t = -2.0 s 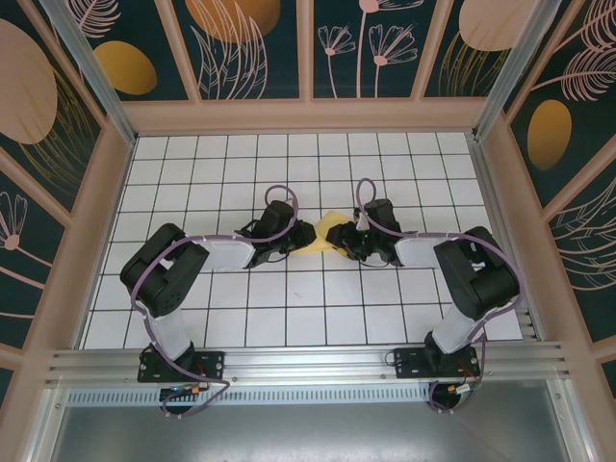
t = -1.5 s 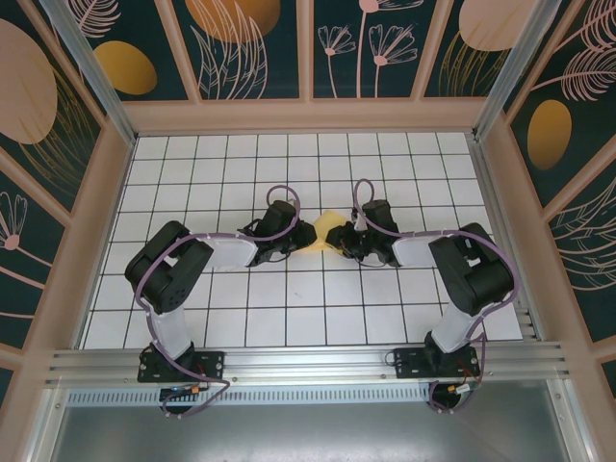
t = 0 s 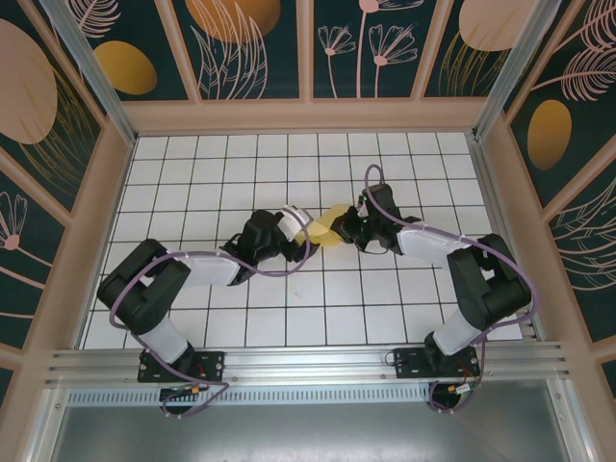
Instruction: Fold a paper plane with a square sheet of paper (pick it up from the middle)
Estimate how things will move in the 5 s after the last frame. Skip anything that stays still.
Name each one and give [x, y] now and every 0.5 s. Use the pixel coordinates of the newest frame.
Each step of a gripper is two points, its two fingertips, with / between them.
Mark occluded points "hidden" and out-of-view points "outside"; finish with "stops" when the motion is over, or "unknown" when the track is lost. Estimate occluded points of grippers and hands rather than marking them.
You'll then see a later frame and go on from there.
robot's left gripper: [301, 219]/[318, 239] [309, 225]/[318, 239] [311, 224]/[315, 231] [317, 233]/[319, 236] [319, 241]/[322, 242] [323, 243]/[327, 244] [322, 244]/[326, 243] [321, 244]/[325, 244] [321, 244]/[325, 244] [317, 239]/[326, 238] [310, 246]/[320, 247]
robot's right gripper: [332, 229]/[332, 229] [331, 228]/[331, 228] [331, 228]/[331, 228] [339, 220]/[347, 229] [344, 224]/[353, 232] [334, 236]/[344, 241] [331, 232]/[341, 237] [330, 233]/[342, 240] [331, 232]/[342, 239] stops

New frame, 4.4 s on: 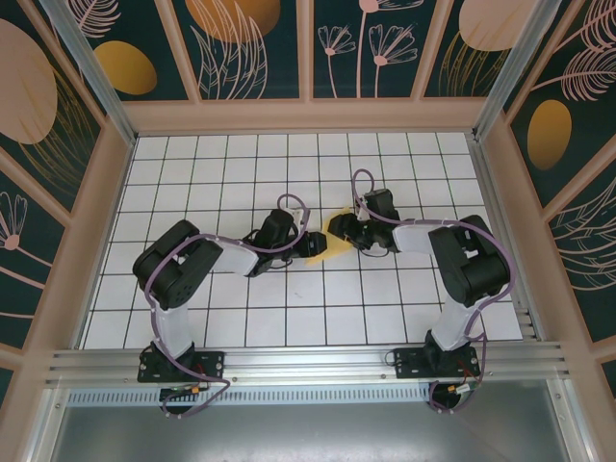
robot's left gripper: [318, 242]/[327, 241] [311, 243]/[321, 244] [312, 246]/[318, 246] [313, 247]/[319, 248] [311, 248]/[318, 249] [314, 250]/[317, 251] [321, 252]/[322, 252] [325, 255]/[326, 255] [325, 254]/[326, 254] [319, 252]/[327, 249] [323, 245]/[332, 242]

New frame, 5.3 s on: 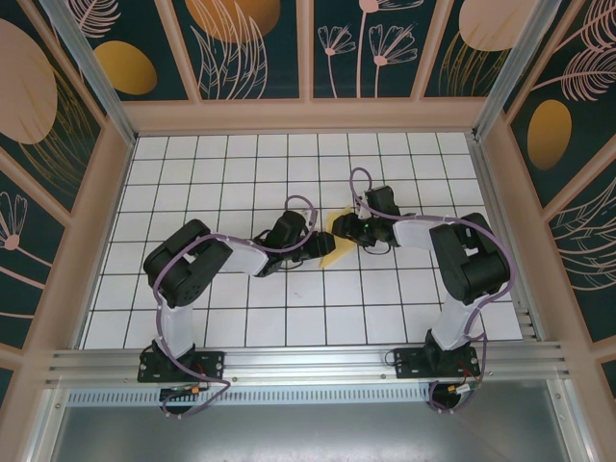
robot's left gripper: [327, 244]/[335, 242] [332, 246]/[334, 246] [331, 243]/[332, 242] [332, 245]/[332, 245] [332, 247]/[335, 246] [326, 245]/[333, 243] [321, 239]/[327, 237] [332, 240]/[337, 239] [329, 243]/[333, 242] [322, 242]/[327, 240] [322, 234]/[327, 232]

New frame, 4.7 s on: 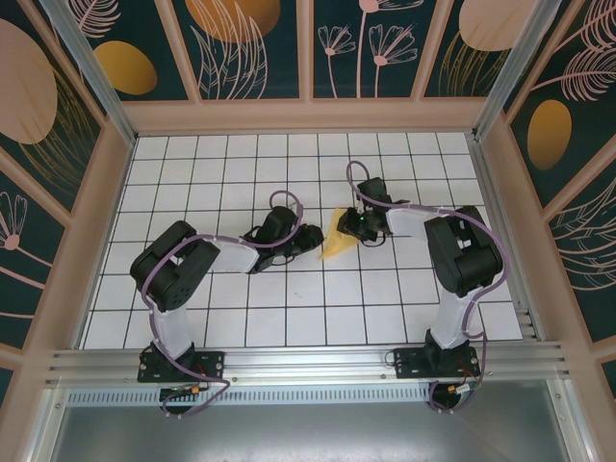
robot's left gripper: [317, 238]/[322, 236] [327, 235]/[332, 233] [335, 242]/[338, 241] [330, 242]/[331, 242] stops

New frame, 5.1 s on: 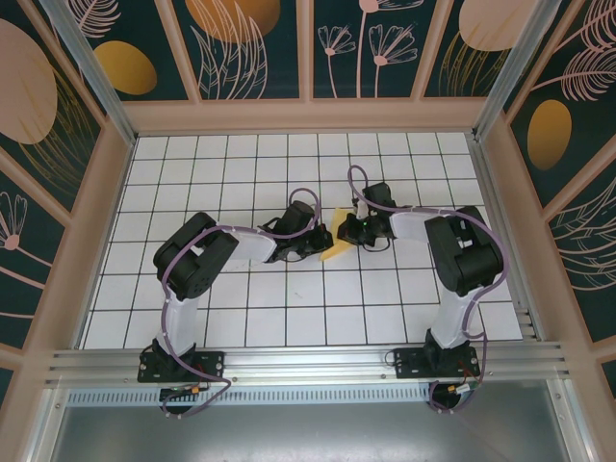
robot's right gripper: [339, 237]/[339, 237] [343, 233]/[343, 233] [351, 222]/[351, 222] [367, 205]/[367, 205] [349, 208]/[350, 208] [353, 213]/[354, 214] [365, 203]/[367, 204] [339, 221]/[341, 221] [338, 230]/[339, 231] stops

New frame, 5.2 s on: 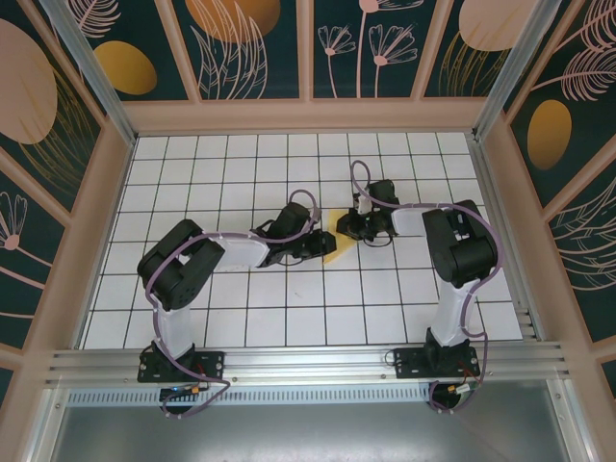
robot's left gripper: [330, 248]/[336, 246] [330, 256]/[336, 254] [328, 257]/[333, 256] [329, 261]/[334, 259] [327, 262]/[331, 261] [331, 254]/[337, 253] [328, 258]/[334, 257] [326, 259]/[332, 258] [324, 261]/[326, 261] [319, 268]/[320, 268] [335, 243]/[337, 243]

